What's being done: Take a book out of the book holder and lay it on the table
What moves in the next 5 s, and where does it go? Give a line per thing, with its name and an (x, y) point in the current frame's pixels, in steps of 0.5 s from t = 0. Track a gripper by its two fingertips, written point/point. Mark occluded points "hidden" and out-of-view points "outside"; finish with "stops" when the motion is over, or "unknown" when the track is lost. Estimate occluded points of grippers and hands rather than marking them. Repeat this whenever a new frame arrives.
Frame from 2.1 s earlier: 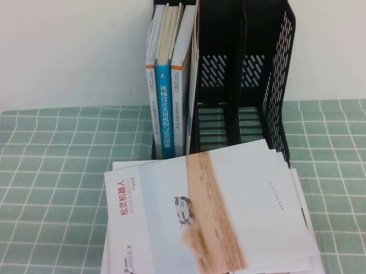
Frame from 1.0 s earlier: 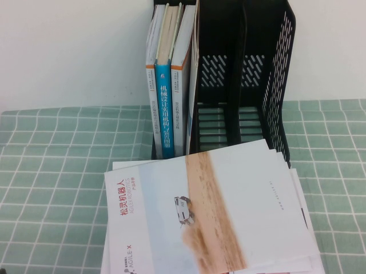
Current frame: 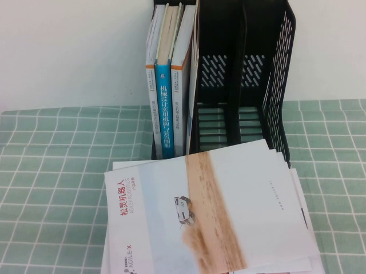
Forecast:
robot's left gripper: outside outside outside (2, 273)/(2, 273) outside outside (24, 102)/(24, 102) (154, 98)/(154, 98) (180, 106)/(180, 106) (192, 97)/(192, 97) (194, 81)/(194, 81)
robot's right gripper: outside outside outside outside outside outside outside (359, 111)/(359, 111) (222, 142)/(222, 142) (199, 144)/(220, 125) (183, 108)/(204, 96)

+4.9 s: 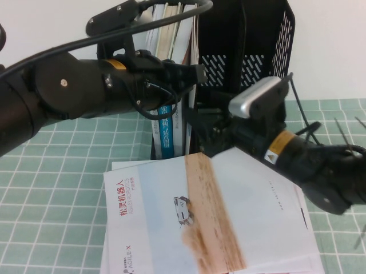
thin white booklet with desert cover: (193, 80) (200, 83) (210, 67) (230, 40) (264, 110) (252, 156) (227, 191) (217, 205) stops
robot's left gripper: (194, 81)/(194, 81) (196, 89)/(196, 89) (190, 77)/(190, 77) (159, 58)/(159, 58) (128, 45)/(128, 45) (131, 57)/(131, 57) (132, 72)/(132, 72) (118, 73)/(118, 73) (77, 130)/(77, 130) (71, 205)/(72, 205) (82, 242)/(82, 242)
robot's right gripper: (186, 111)/(208, 97) (185, 110)/(197, 103) (198, 82)/(199, 82) (233, 15)/(234, 14) (291, 86)/(292, 85) (190, 201)/(190, 200) (181, 265)/(186, 228) outside/(176, 270) outside outside outside

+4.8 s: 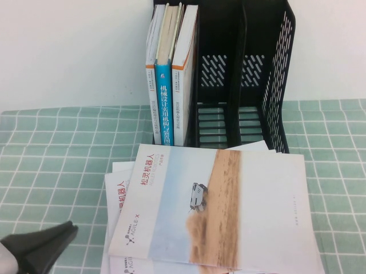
robot's left gripper: (78, 227)/(78, 227) (84, 259)/(85, 259) outside outside stops

